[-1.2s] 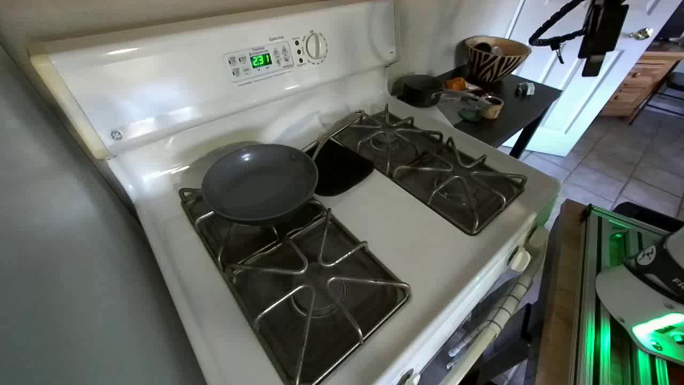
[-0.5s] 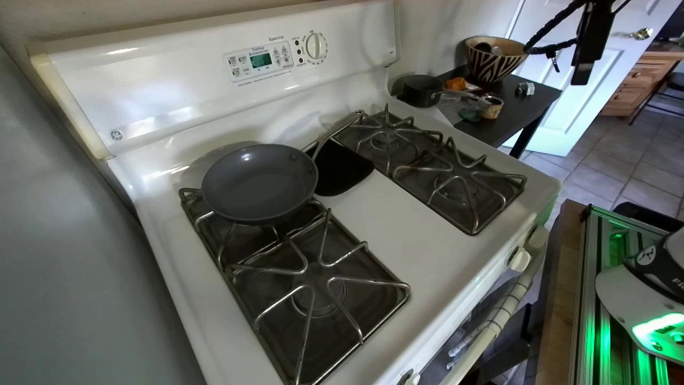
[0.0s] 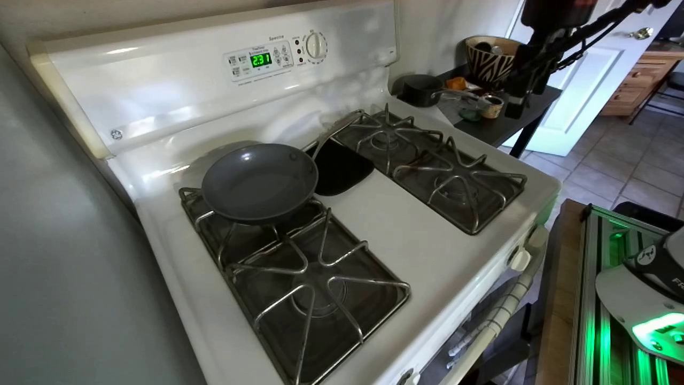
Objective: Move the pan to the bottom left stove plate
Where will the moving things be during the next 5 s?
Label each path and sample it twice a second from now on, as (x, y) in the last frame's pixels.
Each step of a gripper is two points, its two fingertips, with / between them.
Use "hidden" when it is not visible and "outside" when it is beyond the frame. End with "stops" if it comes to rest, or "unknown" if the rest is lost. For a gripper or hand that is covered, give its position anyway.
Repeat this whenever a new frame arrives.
gray frying pan: (264, 180) (264, 180) (264, 180) (264, 180) (264, 180) (264, 180) (264, 180) (263, 181) (261, 185) (259, 189) (258, 197)
gripper: (533, 94)/(513, 117) (467, 99)/(434, 116) (447, 100)/(412, 117) (401, 108)/(366, 118) (369, 132)/(332, 145) (349, 152)/(310, 166) (339, 165)/(302, 177) (330, 177)/(299, 187) (320, 187)/(308, 190) (315, 188)/(311, 189) (310, 188)/(310, 188)

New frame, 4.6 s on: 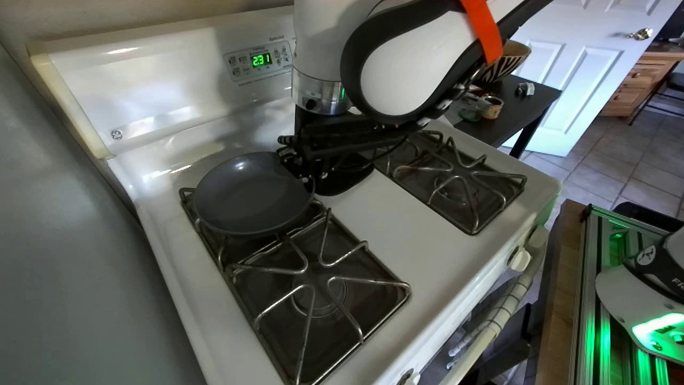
gray frying pan: (259, 189) (258, 199) (260, 204) (272, 210) (284, 223) (295, 238) (302, 249) (306, 255) stops
gripper: (314, 187)/(311, 188) (310, 188)/(310, 188) (312, 190)/(312, 190) (325, 195)/(325, 195) (339, 204)/(339, 204) (348, 214)/(348, 214) (356, 222)/(356, 222) (359, 226)/(359, 226) (364, 229)/(361, 230) (379, 223)/(353, 240) (377, 192)/(335, 214)

